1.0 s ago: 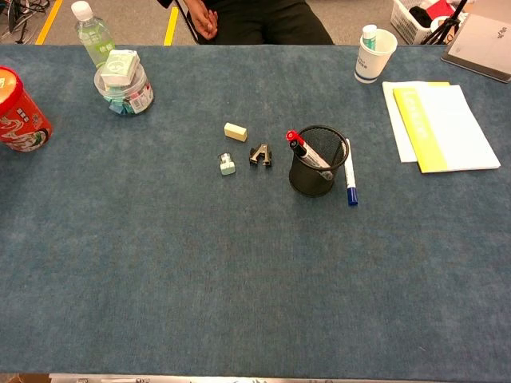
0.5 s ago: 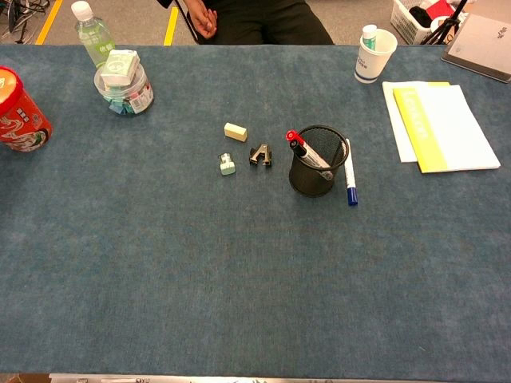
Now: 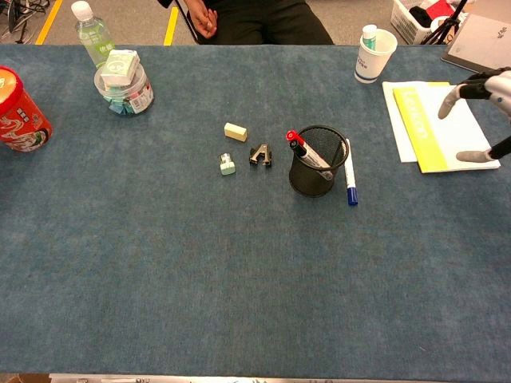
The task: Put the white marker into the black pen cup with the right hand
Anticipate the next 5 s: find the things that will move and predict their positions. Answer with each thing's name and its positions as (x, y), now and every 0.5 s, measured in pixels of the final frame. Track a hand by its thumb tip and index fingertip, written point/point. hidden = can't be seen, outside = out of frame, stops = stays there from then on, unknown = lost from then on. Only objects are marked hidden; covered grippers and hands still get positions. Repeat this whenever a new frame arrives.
white marker with blue cap: (350, 172) (350, 172) (350, 172) (350, 172) (360, 176) (372, 181) (372, 181) (372, 181) (374, 183) (379, 184) (388, 185)
right robot hand: (457, 156)/(441, 117) (379, 152)/(358, 124) (356, 154)/(331, 132) (362, 165)/(335, 144) (380, 176)/(354, 154) (395, 181)/(369, 156) (377, 200)/(352, 178) (375, 211)/(357, 195) (380, 212)/(366, 199) (382, 212)/(374, 200) (380, 207)/(374, 199)
human hand on the right: outside outside outside outside outside outside outside (188, 20)/(192, 25) (184, 28)/(187, 34) stops

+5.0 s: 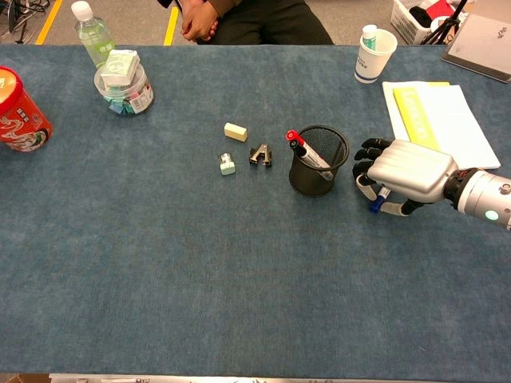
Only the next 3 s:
white marker with blue cap: (388, 185) (396, 158) (371, 117) (317, 102) (316, 123) (315, 149) (316, 145)
right robot hand: (380, 207)/(374, 199) (386, 178)/(382, 168) (375, 120)/(372, 102) (324, 95)/(322, 77) (324, 113)/(318, 91) (330, 136)/(308, 90) outside
human hand on the left: (208, 26)/(212, 33) (208, 26)/(212, 33) (208, 26)/(212, 33) (205, 27)/(210, 33) (196, 33)/(205, 34) stops

